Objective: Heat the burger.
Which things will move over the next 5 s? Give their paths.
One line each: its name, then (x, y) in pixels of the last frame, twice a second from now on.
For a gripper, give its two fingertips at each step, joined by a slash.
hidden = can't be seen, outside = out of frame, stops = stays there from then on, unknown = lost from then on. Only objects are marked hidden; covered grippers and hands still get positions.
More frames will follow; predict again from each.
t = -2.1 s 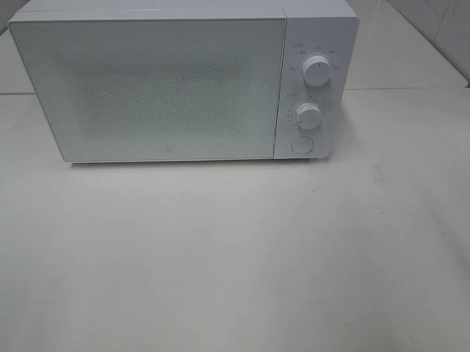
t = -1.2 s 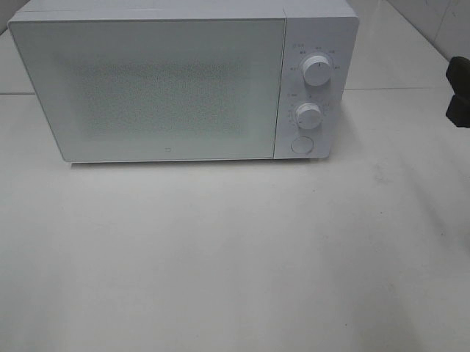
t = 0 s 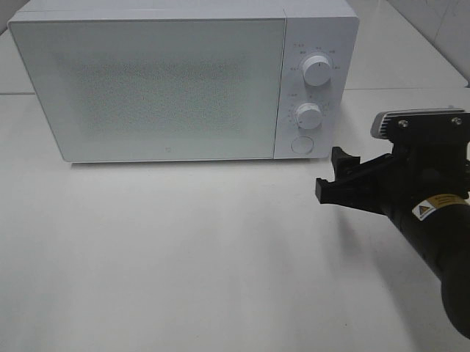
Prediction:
black robot gripper: (335, 150)/(341, 150) (326, 145)/(332, 147) (328, 150)/(333, 150) (336, 161)/(338, 159) (344, 172)/(344, 167) (325, 163)/(326, 158) (309, 154)/(310, 149) (303, 149)/(303, 144) stops

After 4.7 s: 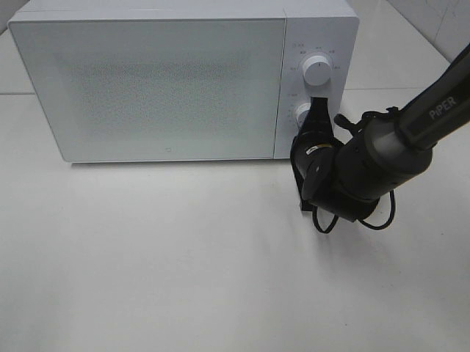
white microwave door: (154, 90) (153, 97) (148, 111) (107, 150) (60, 175) (56, 176) (51, 178) stops
black robot gripper: (302, 147)/(303, 142) (301, 147)/(301, 142) (300, 147)/(300, 142) (300, 147)/(300, 142) (300, 147)/(300, 142) (299, 148)/(300, 143) (299, 149)/(299, 144) (287, 158)/(289, 154) (275, 167)/(279, 163) (275, 168)/(278, 165) (292, 158)/(293, 153)

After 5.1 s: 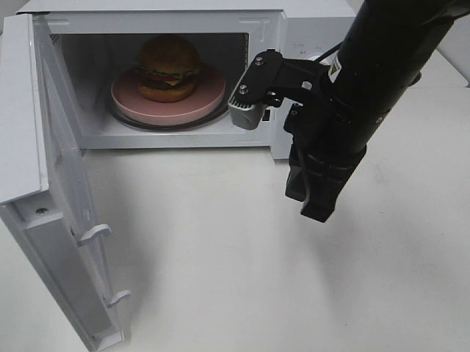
black robot gripper: (295, 156)/(296, 150) (306, 147)/(302, 137) (305, 165)/(286, 111) (291, 183)/(268, 95) (251, 172)/(235, 90) (222, 163)/(211, 86) (197, 152)/(189, 83) (183, 144)/(179, 81) (172, 138)/(170, 81) (171, 135)/(170, 83) (171, 135)/(171, 91)

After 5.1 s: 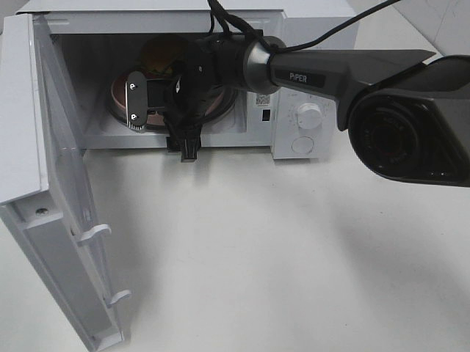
pink plate: (168, 94) (167, 95) (167, 96) (168, 101) (170, 109) (177, 122) (194, 135) (221, 144) (258, 163) (297, 180) (339, 194)
burger: (169, 68) (167, 69) (166, 70) (165, 73) (164, 79) (170, 93) (184, 109) (209, 116) (243, 130) (282, 144) (327, 155)
black robot gripper: (171, 135)/(171, 94) (169, 125)/(169, 109) (170, 121)/(170, 115) (176, 124)/(175, 118) (183, 132)/(182, 127) (196, 147)/(195, 141) (221, 163)/(220, 157) (258, 176)/(256, 170) (308, 199)/(306, 193) (355, 222)/(354, 216) (400, 240)/(398, 234)

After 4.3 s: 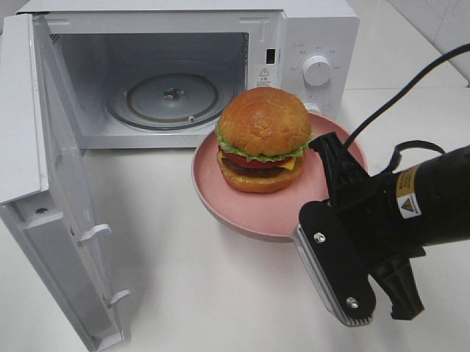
pink plate: (280, 175) (322, 188) (364, 202) (406, 216) (451, 211) (469, 214) (469, 235) (469, 242) (469, 245) (469, 255) (469, 258)
burger: (264, 139) (309, 151) (355, 162) (400, 173) (450, 179) (469, 188) hidden hidden hidden hidden hidden
black robot gripper: (338, 215)/(336, 209) (382, 233)/(380, 227) (426, 251)/(425, 244) (469, 268)/(469, 262) (469, 257)/(469, 251) (469, 248)/(469, 242) (464, 245)/(468, 241) (468, 229)/(469, 226) (468, 226)/(469, 223) (469, 241)/(469, 238) (469, 247)/(469, 238)

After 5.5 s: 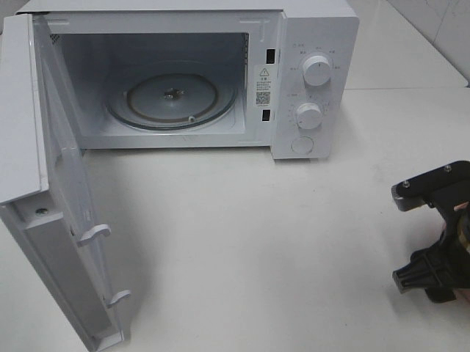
black robot gripper: (446, 263)/(469, 231) (435, 240)/(469, 209) (427, 226)/(469, 197) outside outside outside outside outside outside outside outside

